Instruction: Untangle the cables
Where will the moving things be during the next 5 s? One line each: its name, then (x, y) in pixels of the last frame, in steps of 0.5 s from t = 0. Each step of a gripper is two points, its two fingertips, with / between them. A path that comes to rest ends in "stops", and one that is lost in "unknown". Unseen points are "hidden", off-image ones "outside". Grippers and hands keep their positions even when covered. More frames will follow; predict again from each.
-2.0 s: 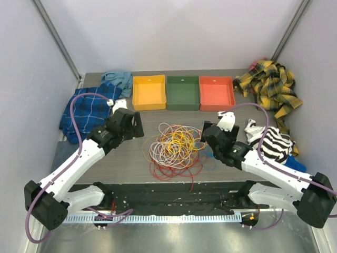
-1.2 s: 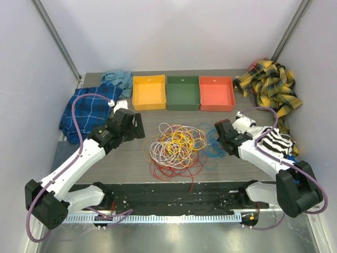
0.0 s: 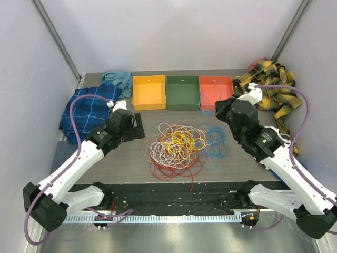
blue cable: (210, 103) (206, 97) (186, 112) (185, 118) (183, 121) (181, 121) (166, 124) (169, 110) (175, 99) (177, 99) (184, 92)
robot's left gripper: (123, 135)/(142, 131) (122, 135)/(141, 130) (134, 128)/(150, 125) (157, 124)/(169, 122) (173, 127)/(181, 127) (175, 129)/(175, 129) (163, 121)/(163, 121) (165, 99)/(165, 99) (167, 89)/(167, 89) (165, 93)/(166, 93) (135, 109)/(153, 107)
robot's right gripper: (218, 103)/(218, 103) (214, 95)/(214, 95) (191, 116)/(191, 116) (189, 123)/(189, 123) (186, 125)/(186, 125) (185, 125)/(185, 125) (186, 123)/(199, 122) (178, 126)/(189, 124) (173, 122)/(185, 120) (179, 115)/(179, 115) (194, 79)/(194, 79)

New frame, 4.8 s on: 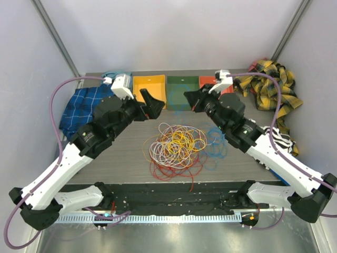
blue cable: (180, 100) (190, 80) (190, 74) (188, 86) (191, 96) stops
robot's left gripper: (145, 103)/(163, 102) (125, 124)/(143, 120) (123, 134)/(141, 130) (123, 136)/(142, 132) (130, 142)/(148, 139) (136, 147)/(152, 143) (137, 149)/(154, 145) (137, 149)/(153, 145) (137, 150)/(154, 145) (139, 150)/(155, 146) (139, 152)/(155, 147)
robot's right gripper: (187, 93)/(187, 93) (206, 62)/(206, 62) (194, 68)/(194, 68) (187, 74)/(199, 78) (209, 114)/(220, 119) (209, 125)/(218, 129) (204, 125)/(212, 126) (205, 124)/(212, 125) (210, 126)/(210, 126) (212, 130)/(221, 134) (212, 138)/(222, 141)

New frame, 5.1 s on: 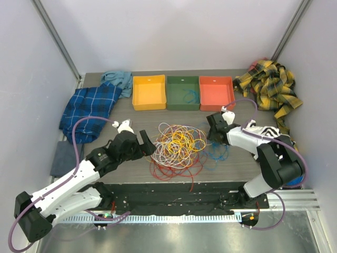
blue cable: (217, 149) (212, 143) (196, 119) (181, 129) (179, 134) (178, 135) (177, 137) (180, 137) (182, 133) (182, 129) (179, 127)
long blue cable: (211, 148) (211, 146) (208, 138) stops
robot's left gripper: (139, 152)/(155, 147) (139, 152)/(154, 147) (138, 138)/(154, 134) (148, 123)/(163, 122) (163, 117)/(176, 119) (172, 119)/(179, 120) (176, 118)/(177, 118) (160, 118)/(161, 118) (163, 145)/(175, 150) (165, 144)/(179, 153) (168, 133)/(183, 141)
robot's right gripper: (212, 138)/(221, 141) (210, 126)/(211, 126) (196, 91)/(197, 91) (181, 106)/(182, 106) (178, 111)/(178, 111) (176, 112)/(177, 112) (174, 120)/(175, 120) (179, 120)/(180, 120) (180, 116)/(180, 116) (179, 109)/(179, 109) (177, 108)/(178, 108)

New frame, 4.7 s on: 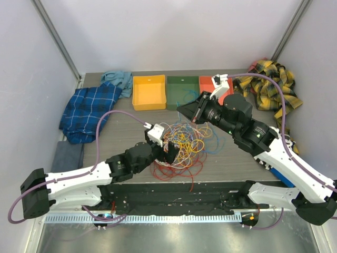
blue cable: (182, 127) (176, 128) (170, 128) (171, 132) (170, 132) (169, 123) (171, 118) (172, 114) (169, 104) (172, 97) (173, 88)
robot's left gripper: (164, 139)/(179, 148) (174, 133)/(181, 137) (159, 124)/(159, 124) (163, 117)/(164, 118) (165, 118)/(166, 118) (173, 105)/(173, 105) (177, 96)/(177, 97) (177, 97)/(177, 97) (179, 83)/(179, 83) (177, 78)/(177, 79) (170, 25)/(170, 25)
robot's right gripper: (178, 108)/(179, 108) (176, 108)/(177, 108) (179, 110)/(190, 110) (173, 122)/(183, 120) (170, 123)/(179, 120) (173, 127)/(182, 122) (170, 115)/(181, 111) (163, 115)/(172, 111) (160, 123)/(167, 119) (173, 116)/(181, 113) (206, 110)/(215, 110)

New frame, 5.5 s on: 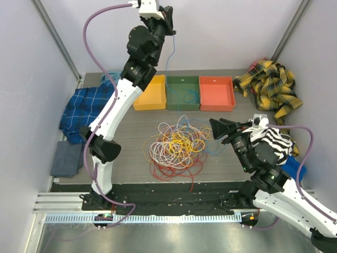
blue cable: (172, 76) (188, 80) (188, 74) (179, 63) (177, 65) (182, 69) (185, 65) (179, 77) (172, 86) (170, 87) (170, 87)
robot's left gripper: (171, 7)/(172, 7) (222, 42)/(222, 42) (200, 33)/(201, 33) (190, 19)/(190, 19) (184, 27)/(184, 27) (188, 29)/(189, 30) (189, 17)/(189, 17) (177, 38)/(196, 42) (186, 42)/(204, 48) (171, 52)/(189, 54) (164, 103)/(185, 104)
robot's right gripper: (210, 119)/(220, 118) (208, 123)/(218, 123) (196, 132)/(207, 133) (193, 128)/(203, 130) (208, 121)/(217, 123) (207, 128)/(217, 130) (207, 128)/(217, 130) (207, 130)/(218, 131) (207, 129)/(218, 131) (207, 129)/(217, 131) (211, 134)/(222, 139)

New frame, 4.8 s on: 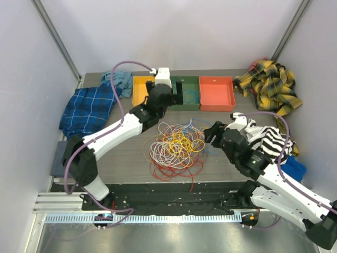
long blue cable: (202, 136) (202, 136) (203, 132) (205, 125) (211, 98) (208, 87) (201, 91) (206, 97) (201, 101) (175, 82) (178, 83)
robot's left gripper: (161, 91)/(181, 92) (158, 112)/(178, 112) (144, 126)/(164, 126) (142, 133)/(161, 132) (142, 135)/(161, 134) (158, 129)/(175, 131) (191, 108)/(207, 115) (197, 98)/(209, 102) (188, 82)/(188, 82) (152, 10)/(153, 10) (167, 22)/(167, 22)
robot's right gripper: (205, 130)/(217, 133) (211, 140)/(220, 148) (210, 136)/(215, 143) (216, 118)/(216, 118) (232, 47)/(232, 47) (209, 32)/(209, 32) (207, 45)/(207, 45) (213, 54)/(213, 54) (226, 69)/(226, 69) (222, 88)/(222, 88) (201, 99)/(206, 101)

